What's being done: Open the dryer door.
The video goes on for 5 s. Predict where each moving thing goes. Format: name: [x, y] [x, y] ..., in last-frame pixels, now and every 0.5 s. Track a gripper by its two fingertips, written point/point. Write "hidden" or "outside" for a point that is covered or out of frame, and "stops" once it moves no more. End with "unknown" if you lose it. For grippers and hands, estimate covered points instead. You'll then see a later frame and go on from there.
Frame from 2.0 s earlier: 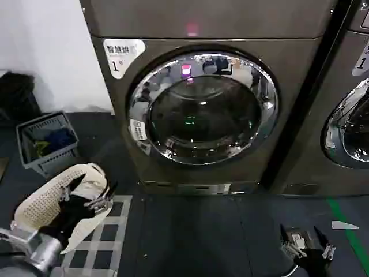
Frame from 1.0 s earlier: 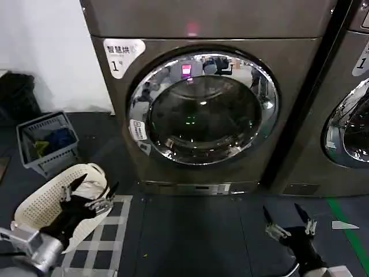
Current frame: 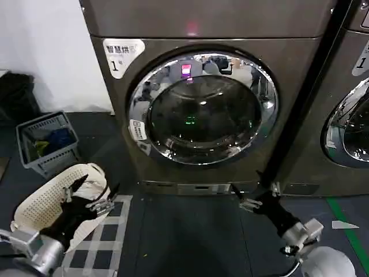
robot's left gripper: [89, 176]/[116, 182] [89, 176]/[116, 182] [89, 176]/[116, 182] [89, 176]/[116, 182] [90, 177]/[117, 183] [91, 177]/[117, 183] [91, 177]/[117, 183] [91, 177]/[118, 182] [91, 176]/[118, 182] [90, 175]/[117, 181] [79, 166]/[106, 171]
robot's right gripper: [221, 179]/[241, 167] [201, 176]/[219, 161] [183, 165]/[199, 149] [167, 161]/[182, 145] [157, 153]/[171, 137] [142, 153]/[156, 137] [130, 151]/[145, 136] [124, 149]/[138, 133] [118, 146]/[132, 131] [114, 150]/[127, 134] [111, 157]/[123, 140]

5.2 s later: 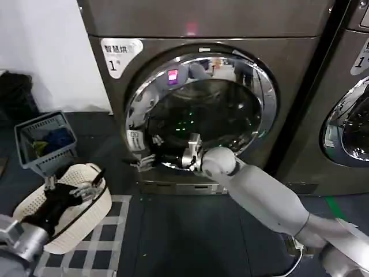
round chrome and glass dryer door: [201, 113] [200, 118] [198, 124] [199, 135] [206, 145] [217, 155] [230, 164] [240, 169] [253, 174] [262, 177] [277, 180]
robot's left gripper: [73, 163]/[101, 168] [70, 157]/[97, 161] [73, 153]/[98, 157] [82, 145]/[105, 151] [108, 143]/[129, 153] [138, 145]/[157, 162] [161, 152]/[176, 176] [184, 173]/[194, 204] [198, 179]/[207, 214] [211, 178]/[221, 213] [231, 179]/[240, 216]
robot's right gripper: [110, 163]/[122, 145] [111, 181]/[121, 159] [114, 204]/[121, 177] [130, 237]/[129, 203] [150, 266]/[144, 226] outside/[167, 244] outside/[185, 256] [231, 260]/[221, 221] [266, 233]/[261, 203] [301, 211]/[305, 190] outside

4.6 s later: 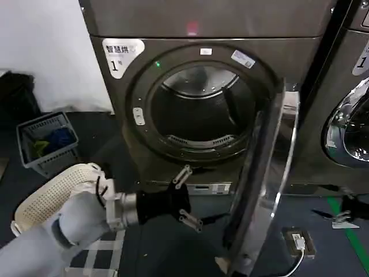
round chrome and glass dryer door: [264, 178] [280, 181] [294, 182] [308, 183] [318, 183] [326, 181] [334, 177] [342, 171] [344, 158] [343, 153] [343, 152]
robot's left gripper: [214, 178]/[224, 213] [234, 179]/[244, 216] [252, 180]/[262, 219] [271, 183]/[282, 223] [291, 187]/[303, 227] [303, 184]/[315, 222] [314, 169]/[328, 204] [331, 152]/[346, 186] [336, 138]/[351, 168] [333, 134]/[349, 163] [330, 135]/[345, 163]
robot's right gripper: [312, 210]/[318, 190] outside outside stops

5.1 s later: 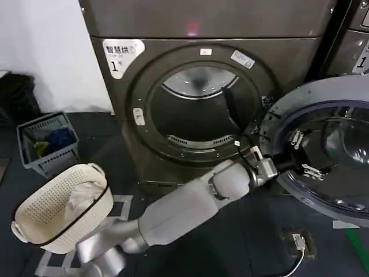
robot's left gripper: [330, 135]/[346, 163] [325, 141]/[341, 170] [293, 150]/[308, 178] [259, 161]/[271, 189] [207, 172]/[218, 197] [163, 181]/[174, 201] [115, 193]/[128, 206] [91, 193]/[106, 202] [70, 193]/[86, 202] [48, 208]/[63, 218] [48, 208]/[63, 219]

